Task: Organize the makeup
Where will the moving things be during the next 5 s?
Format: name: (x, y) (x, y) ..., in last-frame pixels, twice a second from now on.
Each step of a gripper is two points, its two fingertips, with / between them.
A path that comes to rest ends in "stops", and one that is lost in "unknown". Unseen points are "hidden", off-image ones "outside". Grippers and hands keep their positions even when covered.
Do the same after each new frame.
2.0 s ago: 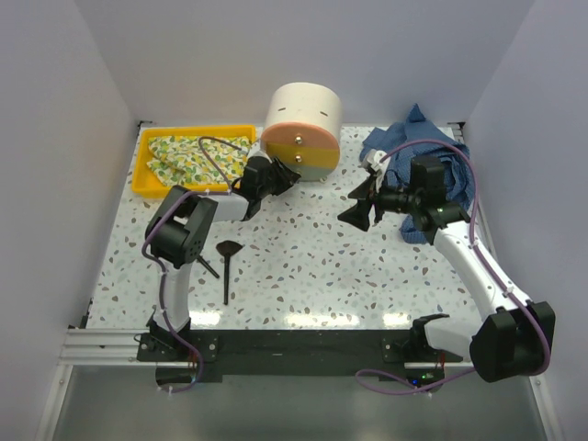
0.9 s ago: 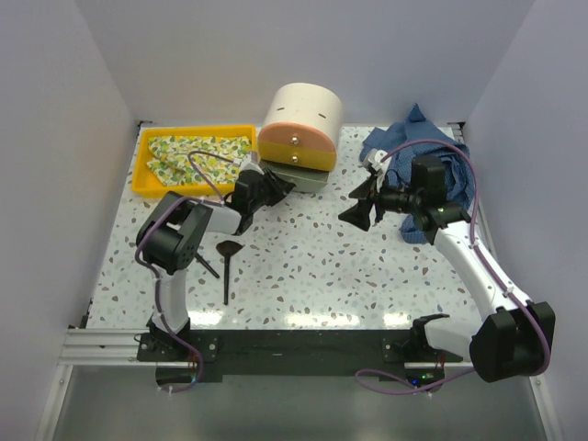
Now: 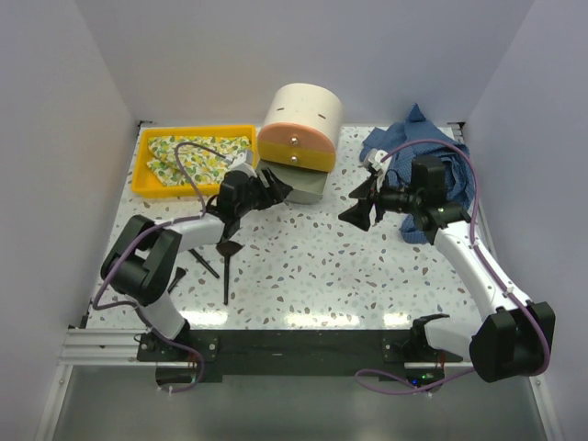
robot's left gripper: (274, 193)/(291, 187) (253, 188)/(277, 186) (227, 190)/(257, 191) (199, 195)/(233, 199) (182, 205)/(218, 207) (178, 205)/(215, 206) (175, 205)/(212, 205) (165, 206)/(203, 204) (146, 210)/(185, 203) (140, 211)/(179, 202) (140, 212)/(179, 203)
robot's right gripper: (339, 215)/(349, 195) (339, 215)/(349, 195) (340, 215)/(350, 194) (339, 213)/(349, 194) (323, 216)/(330, 195) (298, 235)/(300, 211) (279, 250)/(278, 224) (264, 259)/(261, 233) (234, 263)/(243, 236) (208, 288)/(231, 263) (211, 283)/(235, 261)

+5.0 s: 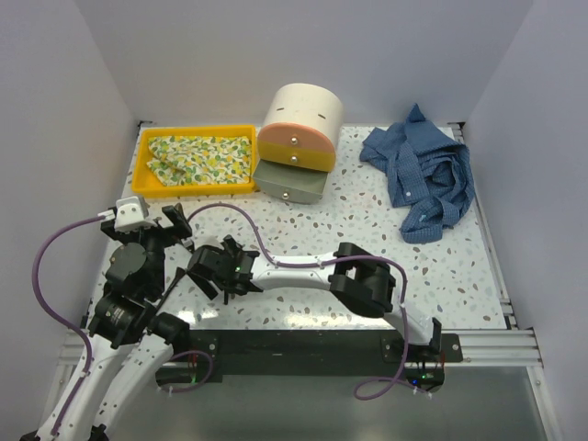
black fan makeup brush: (228, 271) (228, 271) (229, 271) (231, 269) hidden hidden (256, 242) (268, 213) (276, 182) (279, 170) (288, 171)
robot's right gripper: (211, 283)/(236, 261) (212, 282)/(235, 262) (223, 283)/(236, 271) (233, 276)/(238, 272) (246, 267)/(249, 265) (255, 253)/(257, 250) (265, 246)/(266, 242) (282, 214)/(283, 210) (289, 182)/(289, 178) (289, 173)/(289, 170) (300, 177)/(304, 163)

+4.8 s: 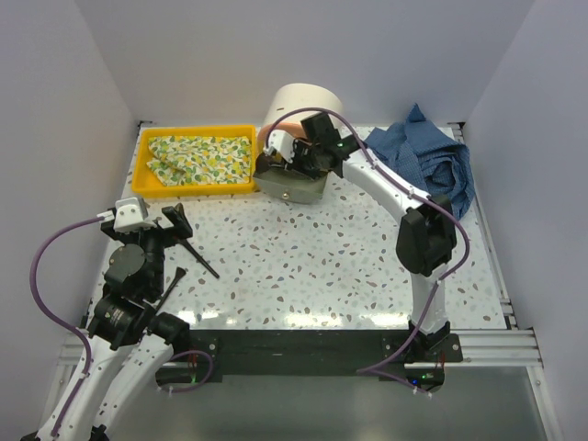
black fan makeup brush: (285, 169) (296, 177) stops
black round-tip makeup brush: (198, 256) (198, 256) (198, 256) (198, 256) (198, 256) (198, 256) (198, 256) (198, 256) (198, 256) (203, 256) (228, 242)
robot's left gripper: (141, 211)/(180, 203) (142, 211)/(181, 203) (160, 208)/(198, 204) (190, 222)/(223, 217) (194, 254)/(221, 237) (193, 266)/(220, 248) (192, 273)/(220, 256) (194, 267)/(217, 253) (197, 262)/(207, 255) (202, 256)/(203, 255) (225, 244)/(227, 243)
robot's right gripper: (297, 171)/(298, 168) (298, 183)/(304, 164) (294, 191)/(301, 171) (309, 235)/(314, 212) (310, 243)/(315, 220) (311, 240)/(316, 217) (312, 239)/(317, 216) (313, 239)/(318, 215) (314, 238)/(319, 215) stops

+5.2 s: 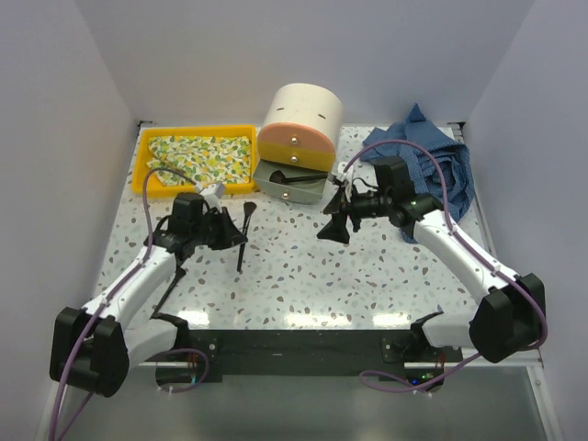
black round-tip makeup brush: (245, 236) (267, 216) (268, 195) (278, 183) (286, 178) (293, 175) stops
robot's left gripper: (244, 239)/(245, 239) (265, 219)/(265, 219) (266, 197)/(266, 198) (275, 184)/(276, 185) (282, 172)/(282, 173) (285, 166)/(286, 173) (287, 157)/(289, 172) (297, 152)/(299, 164) (295, 171)/(297, 176) (252, 177)/(259, 184) (216, 203)/(230, 206)
robot's right gripper: (317, 235)/(323, 212) (319, 233)/(324, 210) (320, 232)/(326, 209) (329, 226)/(336, 202) (331, 223)/(339, 200) (333, 223)/(340, 199) (333, 222)/(341, 199) (334, 221)/(342, 198) (337, 212)/(348, 194) stops

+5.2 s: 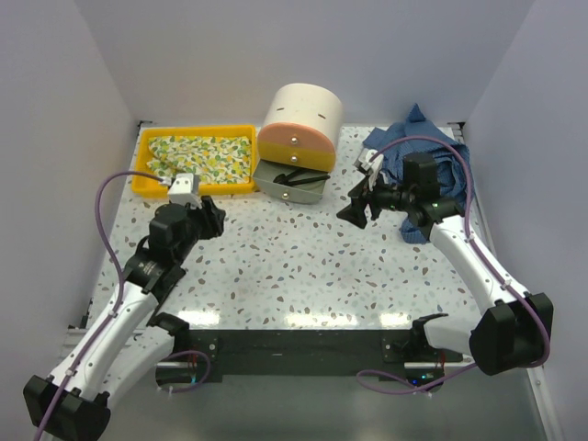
black angled makeup brush: (169, 291) hidden (169, 291) (169, 291) (169, 291) (169, 291) (169, 291) (164, 288) (170, 276) (186, 261) (224, 250)
robot's left gripper: (207, 211)/(224, 211) (192, 232)/(214, 220) (183, 254)/(204, 232) (180, 263)/(198, 235) (176, 264)/(193, 235) (179, 270)/(188, 239) (167, 294)/(166, 267) (164, 300)/(163, 283) (164, 289)/(164, 288) (194, 259)/(195, 258) (234, 258)/(234, 257)

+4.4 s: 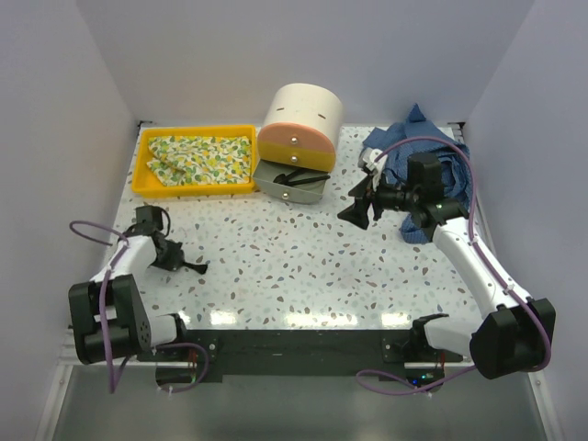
black angled makeup brush: (179, 263) (217, 252) (249, 239) (261, 211) (279, 183) (293, 175) (294, 177) (294, 177) (294, 177) (294, 177) hidden
robot's left gripper: (182, 263)/(183, 263) (227, 255)/(228, 255) (249, 242)/(249, 242) (258, 213)/(258, 214) (277, 182)/(277, 183) (288, 164)/(288, 165) (283, 150)/(288, 167) (262, 138)/(277, 157) (189, 182)/(225, 197) (172, 194)/(210, 203) (169, 195)/(208, 204)
robot's right gripper: (338, 214)/(348, 194) (339, 214)/(349, 193) (340, 213)/(350, 193) (340, 213)/(351, 192) (340, 213)/(350, 192) (340, 213)/(351, 192) (341, 212)/(352, 192) (342, 215)/(351, 195) (327, 208)/(334, 186) (316, 183)/(320, 165) (316, 183)/(318, 170)

